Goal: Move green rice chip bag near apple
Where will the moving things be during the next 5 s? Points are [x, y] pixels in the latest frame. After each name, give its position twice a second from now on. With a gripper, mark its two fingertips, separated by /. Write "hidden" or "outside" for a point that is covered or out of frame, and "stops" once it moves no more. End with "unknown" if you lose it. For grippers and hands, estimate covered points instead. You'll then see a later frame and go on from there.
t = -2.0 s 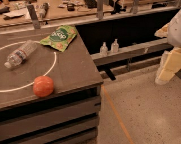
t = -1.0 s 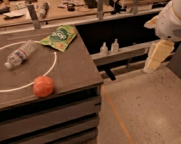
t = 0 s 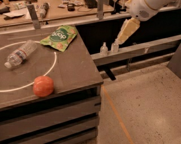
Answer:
robot gripper with yellow fingers: [117, 42]/[125, 4] [103, 37]/[113, 4] [92, 38]/[103, 7] [87, 39]/[98, 10] [86, 40]/[97, 11] [78, 41]/[90, 15] [71, 41]/[83, 18] [64, 41]/[76, 21] [57, 42]/[70, 23] [54, 45]/[66, 27] [54, 48]/[64, 30]

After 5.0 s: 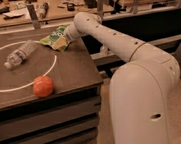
green rice chip bag: [59, 38] [57, 38] [56, 37] [55, 37] [55, 36] [65, 33] [75, 30] [75, 31] [74, 35] [73, 39] [74, 47]
robot gripper with yellow fingers: [54, 48]/[64, 30] [54, 47]/[62, 33] [54, 46]/[60, 35] [54, 46]/[59, 37] [55, 45]/[59, 37] [66, 39]/[69, 31] [78, 33]/[80, 25] [79, 34]/[81, 26] [79, 37]/[81, 28] [79, 41]/[81, 31] [81, 48]/[83, 37]

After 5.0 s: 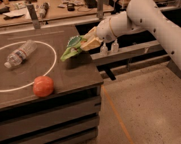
green rice chip bag: [74, 47] [74, 48] [74, 49] [74, 52] [75, 55] [75, 59] [74, 62] [73, 63] [72, 64] [72, 63] [74, 66]
robot gripper with yellow fingers: [81, 48]/[83, 37] [81, 49]/[83, 38] [81, 50]/[83, 39] [82, 53]/[81, 41] [83, 56]/[80, 44] [83, 60]/[79, 47] [83, 63]/[79, 51] [82, 64]/[79, 51] [82, 65]/[79, 52] [83, 66]/[78, 48] [90, 75]/[78, 40]

